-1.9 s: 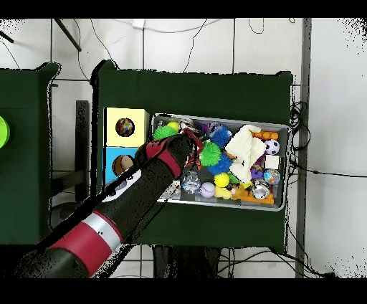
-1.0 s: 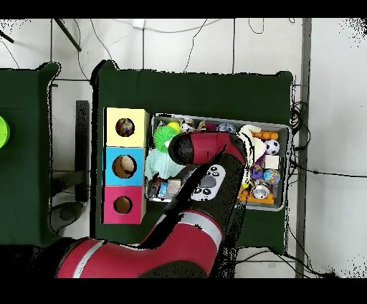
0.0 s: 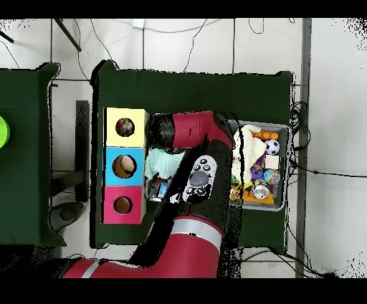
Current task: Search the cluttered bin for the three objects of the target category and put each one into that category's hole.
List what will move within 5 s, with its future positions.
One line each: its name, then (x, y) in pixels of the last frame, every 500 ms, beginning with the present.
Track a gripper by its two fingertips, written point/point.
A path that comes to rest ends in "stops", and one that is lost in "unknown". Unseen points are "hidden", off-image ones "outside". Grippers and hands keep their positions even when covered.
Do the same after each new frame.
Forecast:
gripper: (199, 133)/(207, 140) (199, 123)/(208, 129) (205, 126)/(210, 129) (204, 127)/(204, 127) (206, 134)/(206, 134) (207, 141)/(207, 141) (190, 121)/(190, 121) (172, 122)/(172, 122) (153, 134)/(153, 134) (145, 142)/(145, 142) (139, 138)/(139, 138)

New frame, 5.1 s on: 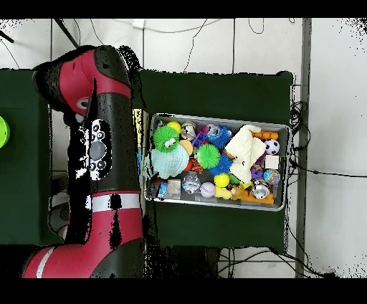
gripper: (142, 130)/(142, 130) (151, 126)/(151, 126) (151, 129)/(151, 129) (151, 128)/(151, 128) (154, 129)/(154, 129) (168, 121)/(168, 121) (159, 115)/(159, 115) (141, 122)/(141, 122) (131, 123)/(131, 123) (124, 97)/(124, 97) (131, 91)/(131, 91)

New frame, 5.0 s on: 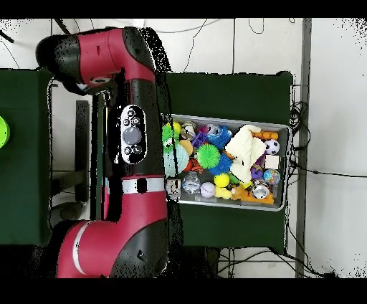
multicolored patterned toy: hidden (118, 106) (111, 107) (106, 111) (107, 116) hidden hidden hidden hidden hidden hidden
gripper: (128, 90)/(128, 90) (135, 98)/(135, 98) (127, 99)/(127, 99) (125, 104)/(125, 104) (128, 113)/(128, 113) (129, 113)/(129, 113) (130, 114)/(130, 114) (134, 113)/(134, 113) (140, 120)/(140, 120) (141, 125)/(141, 125) (143, 127)/(143, 127)

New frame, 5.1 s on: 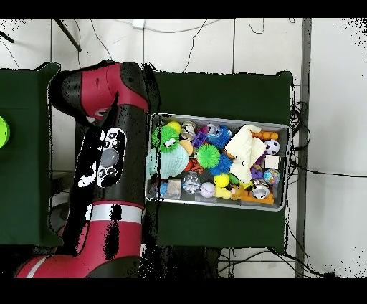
gripper: (143, 127)/(143, 127) (136, 127)/(136, 127) (126, 126)/(126, 126) (123, 118)/(123, 118) (128, 115)/(128, 115) (134, 122)/(134, 122) (135, 124)/(135, 124) (136, 126)/(136, 126) (136, 125)/(136, 125) (135, 124)/(135, 124) (129, 124)/(129, 124)

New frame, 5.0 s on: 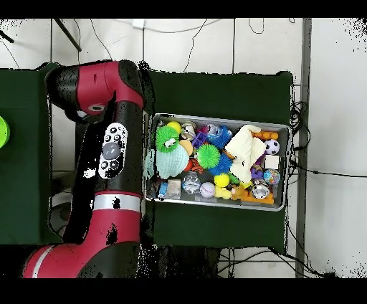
gripper: (129, 124)/(129, 124) (126, 125)/(126, 125) (131, 130)/(131, 130) (134, 131)/(134, 131) (134, 131)/(134, 131) (135, 128)/(135, 128) (135, 130)/(135, 130) (135, 129)/(135, 129) (136, 127)/(136, 127) stops

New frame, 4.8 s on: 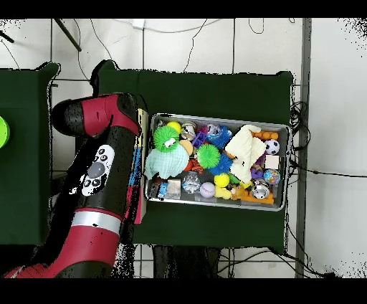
gripper: (138, 126)/(138, 127) (138, 126)/(138, 127) (138, 125)/(139, 126) (138, 127)/(139, 129) (138, 127)/(140, 130) (136, 125)/(138, 129) (134, 125)/(136, 128) (137, 124)/(140, 128) (147, 111)/(152, 122) (147, 106)/(152, 118) (149, 111)/(150, 112)

